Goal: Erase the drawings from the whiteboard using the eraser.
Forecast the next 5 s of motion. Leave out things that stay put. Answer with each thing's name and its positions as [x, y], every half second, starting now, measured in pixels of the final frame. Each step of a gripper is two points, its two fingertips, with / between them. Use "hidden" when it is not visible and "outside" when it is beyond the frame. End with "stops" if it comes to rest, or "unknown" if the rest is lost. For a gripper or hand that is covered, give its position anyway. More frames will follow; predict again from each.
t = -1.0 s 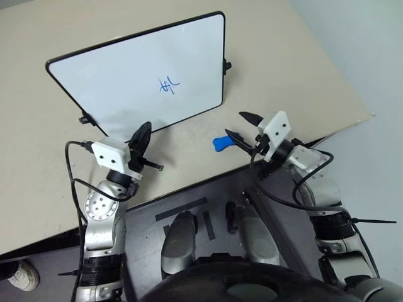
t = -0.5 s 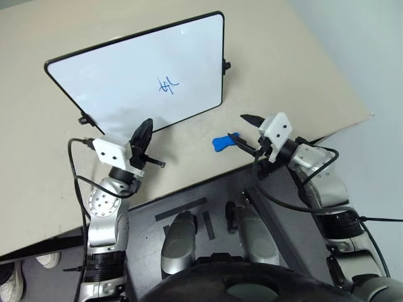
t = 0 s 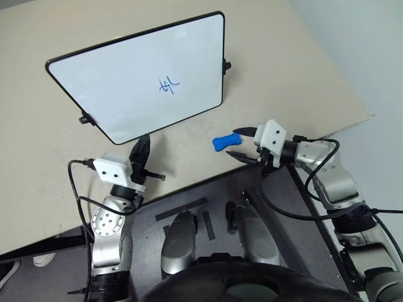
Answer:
blue bone-shaped eraser: [227, 142] [227, 141] [227, 139] [225, 136] [224, 133] [188, 79] [172, 85] [165, 84] [149, 89] [158, 94] [153, 72]
left gripper: [146, 134]/[149, 135] [152, 133]/[155, 133] [156, 132]/[159, 132] [157, 130]/[160, 130] [158, 128]/[161, 128] [161, 125]/[163, 126] [159, 124]/[161, 125] stops
right gripper: [233, 131]/[226, 152] [234, 132]/[228, 154] [232, 133]/[227, 153] [229, 133]/[225, 145] [225, 132]/[222, 137] [192, 79]/[190, 85] [174, 84]/[176, 90] [168, 84]/[169, 89] [152, 89]/[154, 94] [162, 93]/[163, 98] [156, 72]/[158, 78]

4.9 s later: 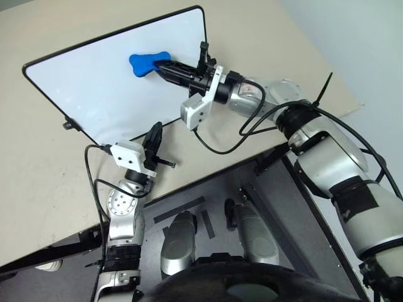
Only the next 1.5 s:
blue bone-shaped eraser: [150, 63] [165, 110] [190, 122] [215, 134]
right gripper: [154, 62]/[155, 69] [167, 109]/[169, 113] [191, 114]/[190, 127] [214, 118]/[211, 141]

